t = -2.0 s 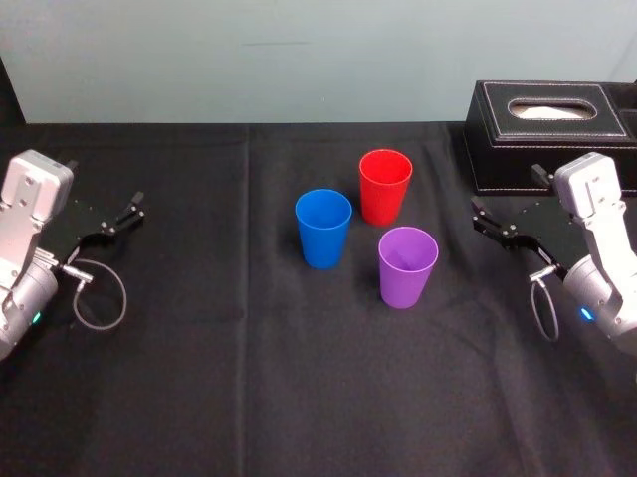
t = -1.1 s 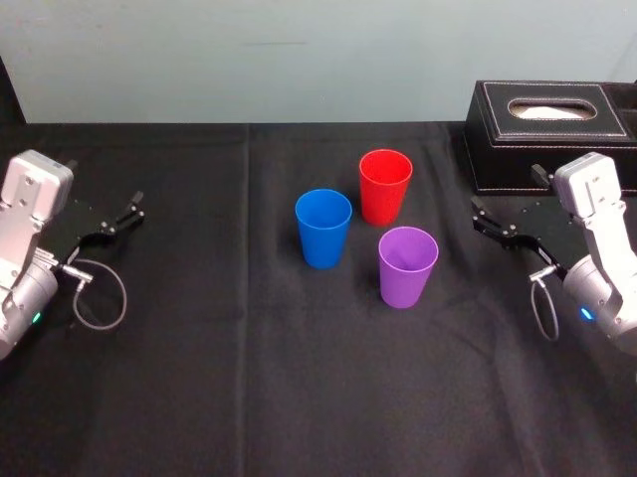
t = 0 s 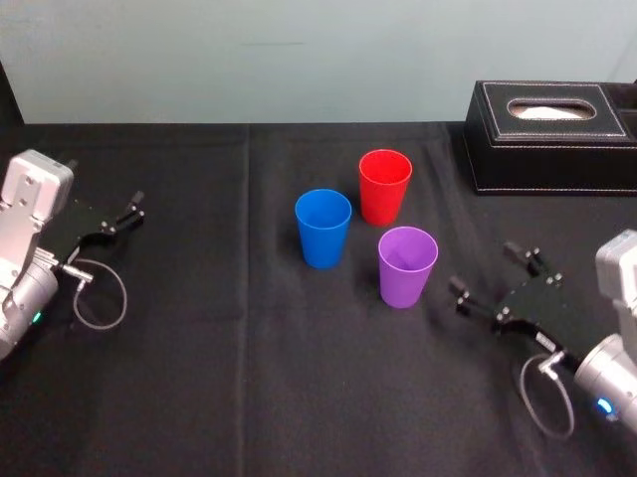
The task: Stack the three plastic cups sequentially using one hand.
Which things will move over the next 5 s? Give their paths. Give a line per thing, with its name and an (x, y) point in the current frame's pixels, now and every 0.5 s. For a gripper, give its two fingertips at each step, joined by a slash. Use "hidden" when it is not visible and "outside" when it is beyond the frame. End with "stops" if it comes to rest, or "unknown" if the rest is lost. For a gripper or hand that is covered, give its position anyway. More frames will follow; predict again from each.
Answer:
purple plastic cup: (407, 265) (407, 265) (407, 265) (407, 265) (407, 263) (406, 242) (404, 191) (402, 150) (396, 138) (392, 142) (389, 151)
robot's right gripper: (456, 268)/(507, 238) (414, 289)/(463, 255) (383, 271)/(430, 238) (372, 258)/(420, 226) (374, 256)/(417, 227) (376, 229)/(413, 205) (374, 171)/(411, 150) (373, 127)/(411, 109) (367, 115)/(404, 98) (365, 118)/(401, 102) (364, 132)/(399, 116)

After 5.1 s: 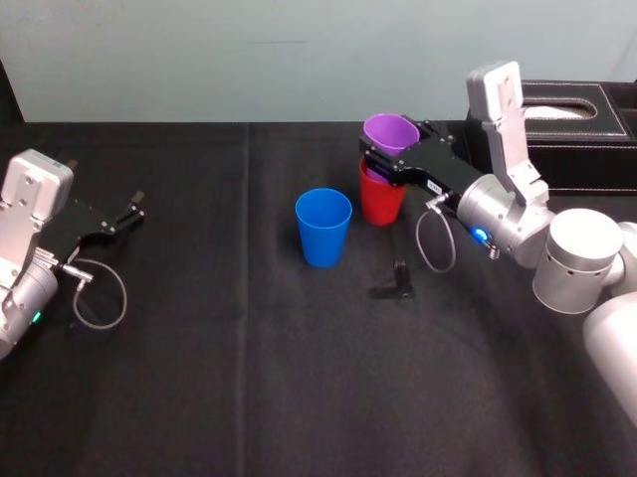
purple plastic cup: (388, 153) (387, 161) (385, 170) (385, 177) stops
robot's right gripper: (363, 135)/(398, 119) (360, 147)/(395, 130) (356, 149)/(401, 127) (365, 145)/(413, 120) (388, 192)/(437, 162) (376, 264)/(420, 229) (326, 254)/(371, 220) (302, 233)/(348, 203) (290, 218)/(336, 189) (288, 215)/(335, 186) (293, 212)/(330, 188)

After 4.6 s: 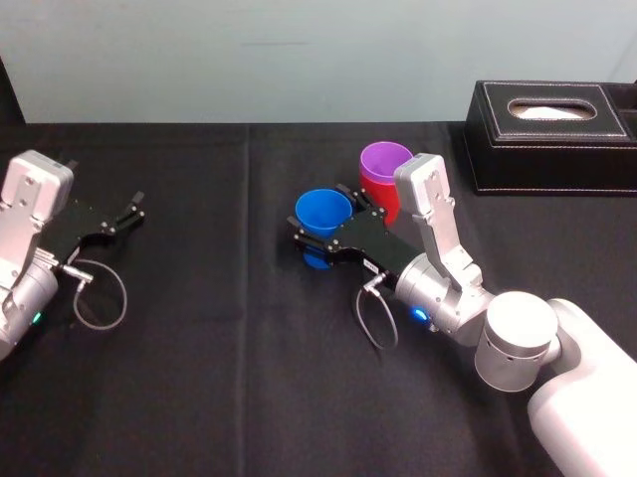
blue plastic cup: (323, 227) (324, 221) (327, 206) (342, 159) (370, 121) (382, 120) (393, 119) (393, 130) (390, 144) (387, 157) (385, 162)
robot's right gripper: (289, 215)/(334, 187) (293, 211)/(329, 189) (295, 194)/(331, 171) (312, 138)/(349, 115) (345, 94)/(382, 74) (369, 88)/(406, 69) (366, 96)/(403, 78) (366, 105)/(402, 87) (363, 126)/(398, 107) (360, 139)/(395, 120) (358, 144)/(392, 125)

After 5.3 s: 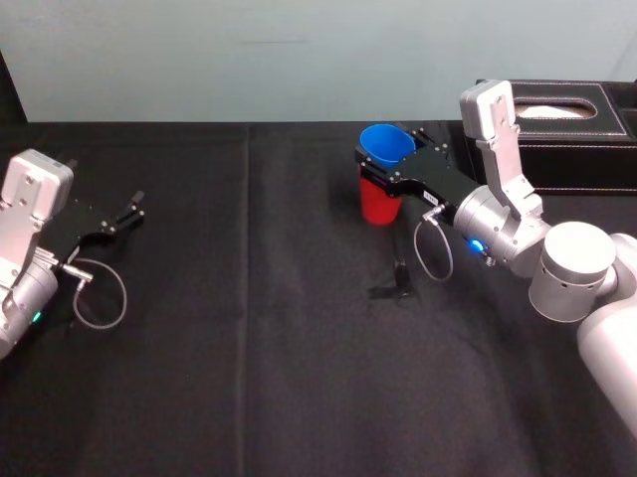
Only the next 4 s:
robot's right gripper: (358, 145)/(393, 126) (353, 148)/(399, 123) (355, 148)/(402, 123) (382, 175)/(432, 149) (406, 219)/(462, 195) (407, 240)/(463, 218) stops

